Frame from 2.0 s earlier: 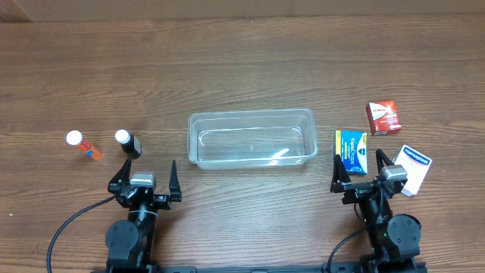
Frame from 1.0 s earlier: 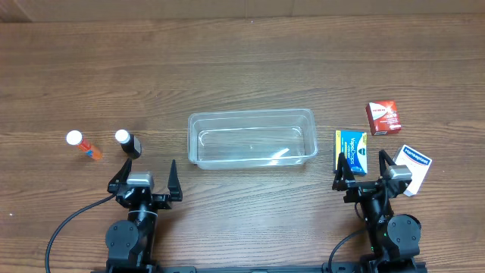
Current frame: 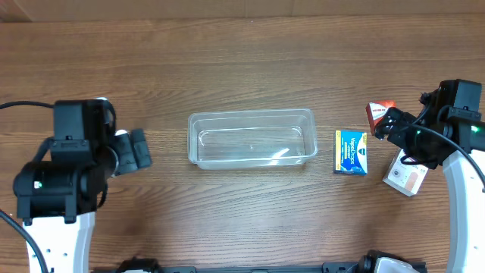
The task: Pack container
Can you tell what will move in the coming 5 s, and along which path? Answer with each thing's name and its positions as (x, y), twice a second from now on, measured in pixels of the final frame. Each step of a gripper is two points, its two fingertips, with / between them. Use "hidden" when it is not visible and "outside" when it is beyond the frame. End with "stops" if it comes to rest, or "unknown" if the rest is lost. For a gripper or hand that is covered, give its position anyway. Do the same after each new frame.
dark bottle with white cap: (128, 144) (128, 144) (128, 144) (177, 123) (207, 129) (206, 135) (204, 133) (204, 133) (204, 133) (204, 133) hidden
orange tube with white cap: hidden (84, 145) (84, 145) (84, 145) (84, 145) (84, 145) (84, 145) (84, 145) (84, 145) (113, 127) (205, 144)
robot's left gripper: (91, 157)/(142, 145) (100, 143)/(140, 131) (118, 144)/(134, 140) (128, 116)/(139, 113) (202, 128)/(211, 127) (199, 130)/(212, 129) (134, 113)/(180, 106) (39, 154)/(80, 127) (66, 145)/(79, 137) (94, 131)/(104, 126) (195, 140)/(206, 141)

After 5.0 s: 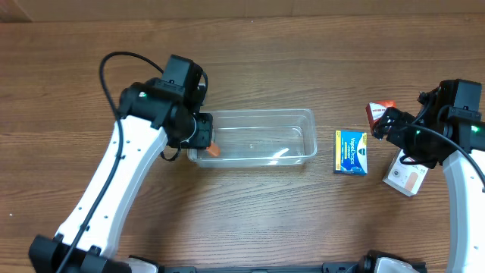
blue and yellow VapoDrops box: (351, 152) (351, 152) (351, 152) (351, 152) (351, 152) (351, 152) (350, 152) (349, 153) (344, 136) (323, 118) (294, 133)
robot's left gripper: (195, 140)/(206, 141) (190, 141)/(201, 141) (189, 145)/(206, 145) (154, 121)/(199, 120) (98, 124)/(142, 104) (100, 126)/(144, 107) stops
robot's right gripper: (376, 127)/(414, 147) (376, 127)/(414, 147) (376, 127)/(414, 147) (380, 123)/(419, 141) (350, 129)/(389, 140) (328, 152)/(364, 155) (332, 150)/(368, 153) (332, 152)/(362, 155) (338, 145)/(365, 149) (283, 118)/(312, 117) (279, 130)/(307, 129)

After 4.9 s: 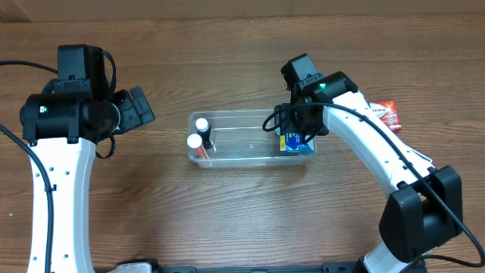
blue and yellow VapoDrops box: (296, 133) (286, 136) stops
white Hansaplast box: (408, 170) (408, 170) (408, 170) (408, 170) (408, 170) (406, 168) (330, 116) (262, 123) (254, 135) (252, 139) (252, 139)
robot's right gripper: (279, 130)/(307, 129) (278, 132)/(309, 131) (397, 92)/(440, 115) (408, 146)/(445, 170) (392, 163)/(426, 185) (395, 165)/(420, 181) (326, 103)/(357, 103) (249, 126)/(275, 124) (238, 141)/(265, 138) (241, 133)/(277, 129) (381, 84)/(424, 89)

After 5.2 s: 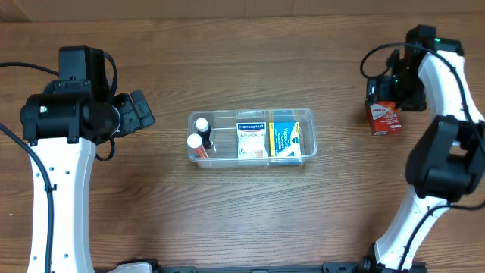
small red box: (383, 118) (394, 116) (394, 116) (394, 116) (394, 116) (394, 116) (390, 115) (371, 111) (371, 111) (372, 111) (354, 112)
robot's right gripper: (368, 105)/(406, 108) (362, 122)/(398, 125) (366, 113)/(404, 116) (373, 95)/(412, 98) (371, 103)/(406, 111) (369, 100)/(403, 107) (368, 102)/(402, 110) (372, 97)/(409, 108) (364, 92)/(400, 103) (356, 113)/(388, 122) (360, 119)/(384, 126)

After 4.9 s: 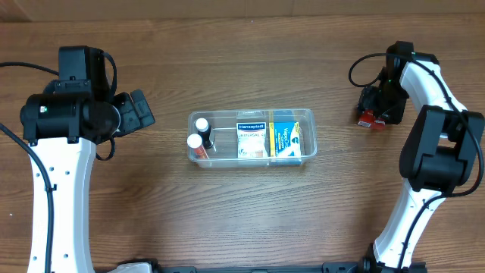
small red box: (374, 111) (272, 116) (227, 136) (226, 143) stops
robot's left gripper: (101, 133)/(145, 114) (101, 133)/(145, 114) (101, 135)/(146, 116) (101, 135)/(146, 117) (101, 135)/(146, 117) (101, 136)/(146, 118) (109, 105)/(155, 99) (107, 164)/(156, 159) (107, 171)/(156, 166) stops
robot's right gripper: (360, 115)/(383, 122) (265, 111)/(292, 109) (216, 137)/(242, 136) (211, 141)/(243, 140) (227, 143)/(227, 143) (234, 143)/(235, 143) (339, 44)/(381, 55) (348, 89)/(392, 101) (347, 147)/(389, 159) (352, 143)/(395, 149) (350, 152)/(392, 153)

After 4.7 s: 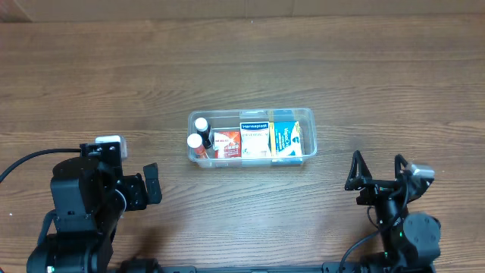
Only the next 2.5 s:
robot's left gripper: (108, 171)/(156, 166) (108, 171)/(156, 166) (108, 171)/(156, 167) (120, 158)/(164, 158) (126, 161)/(169, 161) (126, 161)/(169, 161)
robot's right gripper: (357, 153)/(399, 157) (347, 153)/(389, 153) stops

